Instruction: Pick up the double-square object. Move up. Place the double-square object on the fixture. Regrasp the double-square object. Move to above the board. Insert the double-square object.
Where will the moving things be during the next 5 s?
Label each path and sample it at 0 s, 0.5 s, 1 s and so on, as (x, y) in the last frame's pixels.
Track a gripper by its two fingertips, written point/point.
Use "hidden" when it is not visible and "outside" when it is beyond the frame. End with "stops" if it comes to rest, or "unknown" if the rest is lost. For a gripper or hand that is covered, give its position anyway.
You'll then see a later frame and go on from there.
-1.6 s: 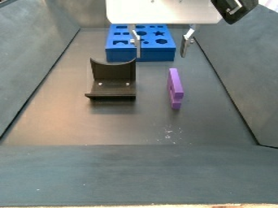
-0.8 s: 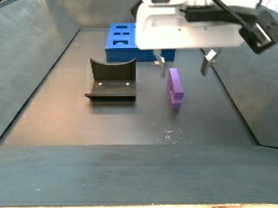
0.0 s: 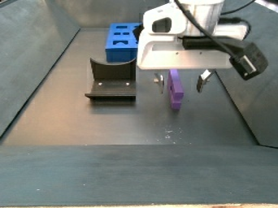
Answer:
purple double-square object: (175, 89) (177, 89) (179, 89) (180, 88) (180, 87) (183, 73) (186, 57) (190, 39) (191, 18) (178, 7) (162, 3)
gripper: (163, 91)/(196, 91) (162, 100)/(193, 100) (171, 101)/(186, 101) (171, 100)/(185, 100) (171, 99)/(185, 99) (173, 84)/(188, 84) (175, 69)/(191, 70) (179, 51)/(196, 52) (177, 29)/(196, 30) (163, 18)/(182, 19) (149, 11)/(168, 12)

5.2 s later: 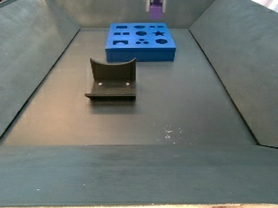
purple double-square object: (156, 2) (143, 13) (133, 15) (122, 17) (116, 18) (112, 26) (113, 52) hidden hidden (112, 72) (112, 72)
gripper: (144, 9)/(163, 11) (133, 23)/(151, 24) (123, 26)/(141, 26) (112, 26)/(130, 26) (106, 26)/(124, 26) (104, 35)/(121, 35) (106, 61)/(121, 61) (105, 81)/(119, 81) (93, 74)/(126, 74) (89, 53)/(125, 52) (87, 31)/(124, 29)

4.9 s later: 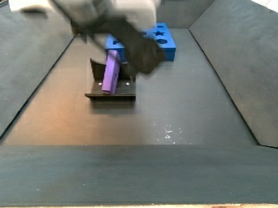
purple double-square object: (112, 72) (112, 72) (112, 72) (112, 72) (112, 72) (112, 72) (112, 72) (112, 72) (112, 72) (108, 65) (102, 54)
gripper: (87, 36)/(124, 35) (90, 6)/(127, 4) (90, 8)/(127, 5) (90, 9)/(127, 6) (90, 8)/(128, 6) (90, 5)/(129, 4) (92, 11)/(130, 9) (98, 43)/(133, 38) (100, 63)/(132, 59) (105, 71)/(124, 69) (100, 59)/(115, 58)

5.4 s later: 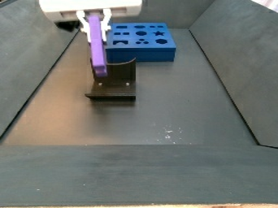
purple double-square object: (98, 46) (81, 20) (66, 3) hidden hidden hidden hidden hidden hidden hidden (123, 4)
gripper: (88, 41)/(106, 39) (71, 12)/(93, 11) outside outside outside outside outside outside outside outside outside

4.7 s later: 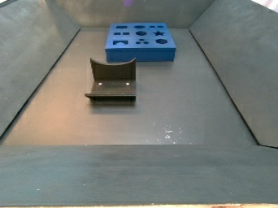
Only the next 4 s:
purple double-square object: (128, 0) (120, 6) (123, 10) (126, 15) (126, 16) (126, 15) (124, 16) (123, 18) (124, 22)
gripper: outside outside/(127, 1) (118, 6)/(128, 8) (124, 9)/(133, 12) (125, 9)/(132, 13) (126, 9)/(130, 13) (126, 10)/(126, 14) (126, 12)/(125, 16) (126, 16)/(126, 20)

